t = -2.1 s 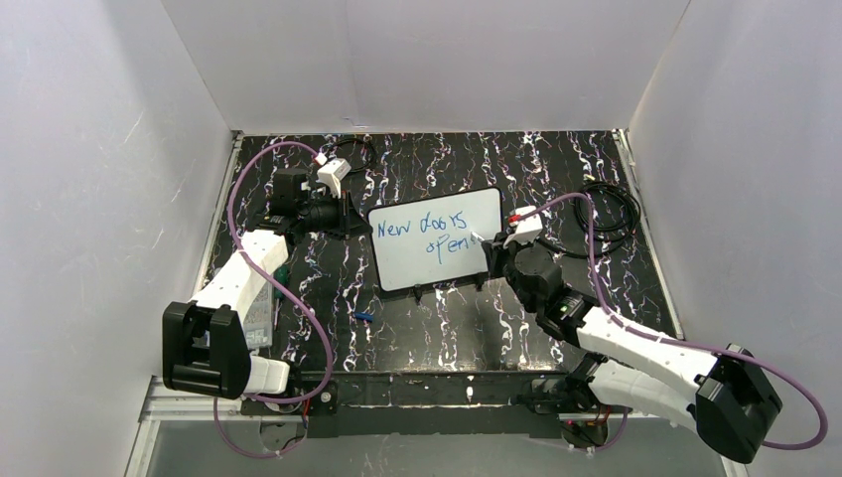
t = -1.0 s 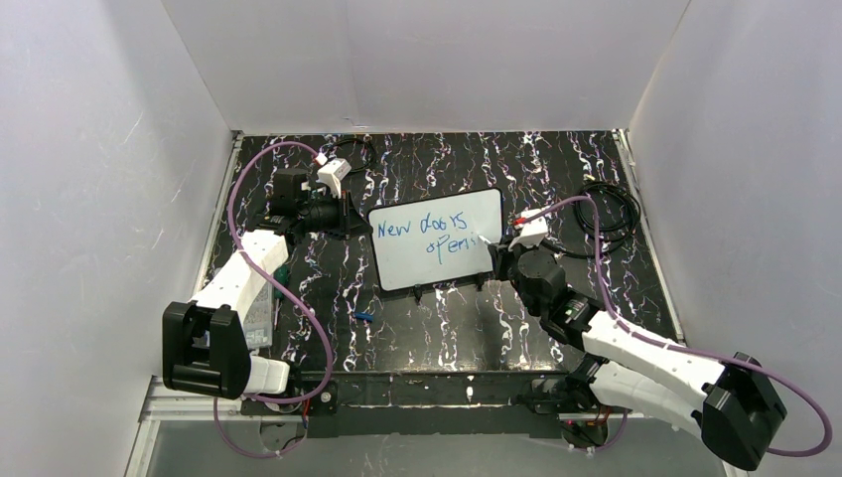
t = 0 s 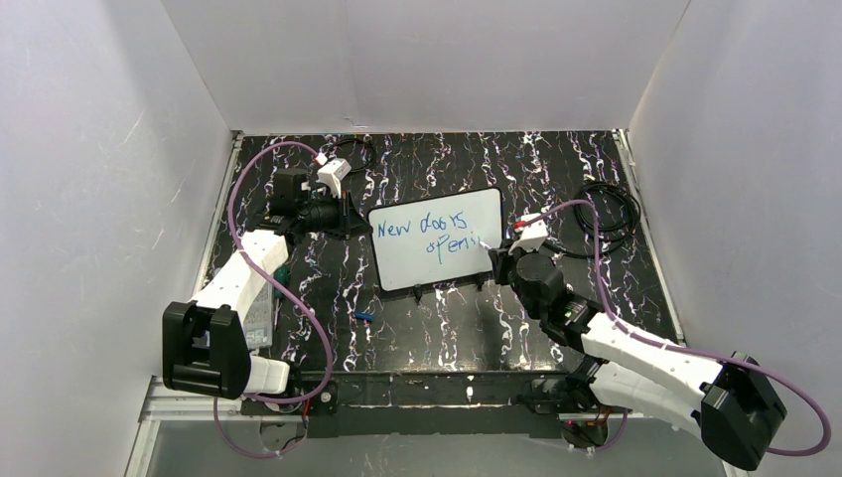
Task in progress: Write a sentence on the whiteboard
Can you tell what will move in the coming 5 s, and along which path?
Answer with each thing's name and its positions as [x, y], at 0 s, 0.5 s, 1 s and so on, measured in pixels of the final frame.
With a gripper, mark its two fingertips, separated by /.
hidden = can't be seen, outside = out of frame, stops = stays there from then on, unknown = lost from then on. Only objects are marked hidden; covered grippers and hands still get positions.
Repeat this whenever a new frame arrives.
white marker pen: [497, 254] [503, 249] [504, 254] [510, 253] [514, 249] [512, 250] [510, 251] [513, 248] [513, 250] [513, 255] [509, 262]

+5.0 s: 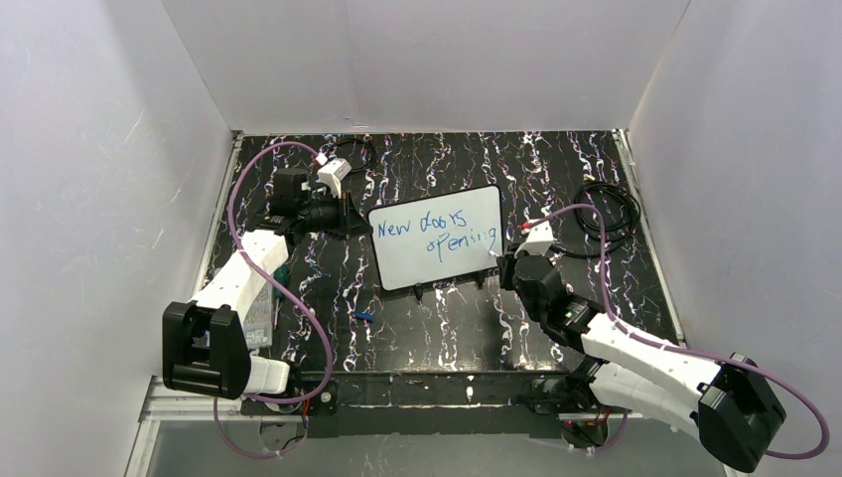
left gripper: [371, 232]/[368, 224] [371, 232]/[368, 224] [371, 232]/[368, 224] [371, 232]/[368, 224] [371, 232]/[368, 224] [371, 232]/[368, 224] [371, 232]/[368, 224] [371, 232]/[368, 224] [371, 232]/[368, 224] [369, 236]/[368, 228] [357, 269]/[363, 261]

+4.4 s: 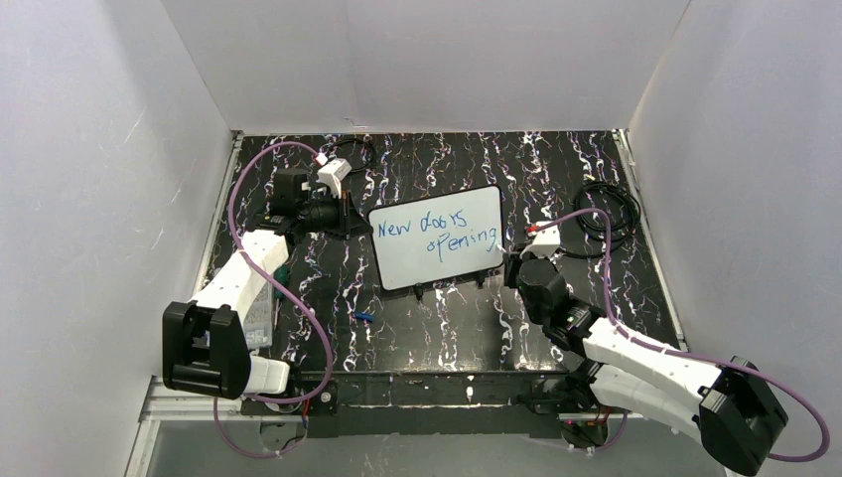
white marker pen: [514, 257] [503, 264] [492, 271] [488, 271] [494, 267] [496, 267] [497, 270] [497, 271] [489, 278] [457, 295] [450, 319]
blue marker cap: [363, 316] [363, 316] [363, 316] [363, 316] [368, 315] [371, 314] [371, 314] hidden hidden [402, 331] [413, 345]
left gripper: [371, 232]/[368, 224] [359, 265]/[364, 257] [346, 297]/[359, 289] [355, 320]/[369, 313] [364, 318]/[379, 307] [364, 317]/[377, 307] [367, 320]/[374, 312] [368, 320]/[377, 315] [365, 323]/[374, 319] [395, 342]/[401, 337] [407, 356]/[412, 349]
right gripper: [503, 256]/[508, 250] [492, 264]/[497, 258] [482, 272]/[485, 266] [481, 273]/[484, 266] [488, 269]/[491, 262] [489, 269]/[493, 262] [489, 271]/[493, 265] [489, 273]/[493, 267] [482, 280]/[485, 274] [452, 301]/[451, 294] [449, 321]/[446, 316]

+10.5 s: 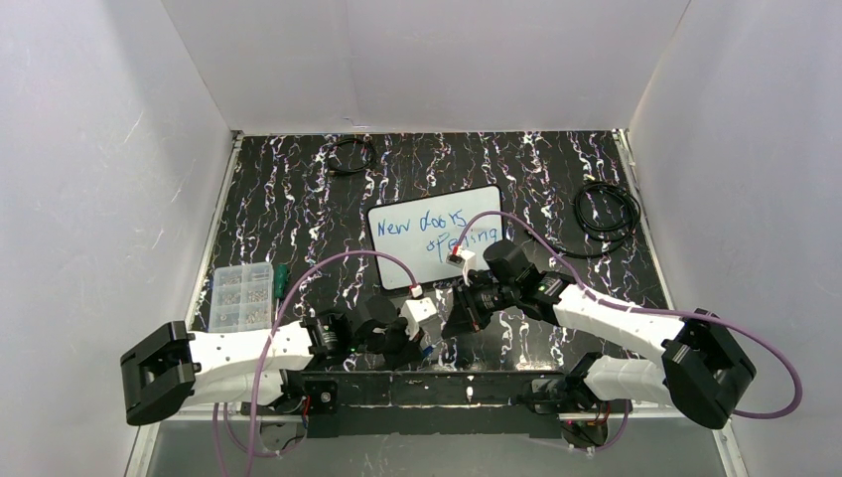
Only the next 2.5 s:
white marker pen: [447, 336] [443, 336] [446, 334] [465, 334] stops
blue marker cap: [426, 352] [423, 351] [425, 347] [441, 343] stops
left gripper: [420, 360]/[424, 352] [417, 359]/[421, 351] [412, 355]/[420, 343] [394, 341]/[413, 313] [352, 292]/[352, 256] [311, 244]/[291, 200]
right gripper: [445, 340]/[441, 333] [441, 340]/[438, 333] [446, 338]/[441, 330] [475, 333]/[465, 318] [505, 293]/[505, 268] [534, 253]/[544, 218]

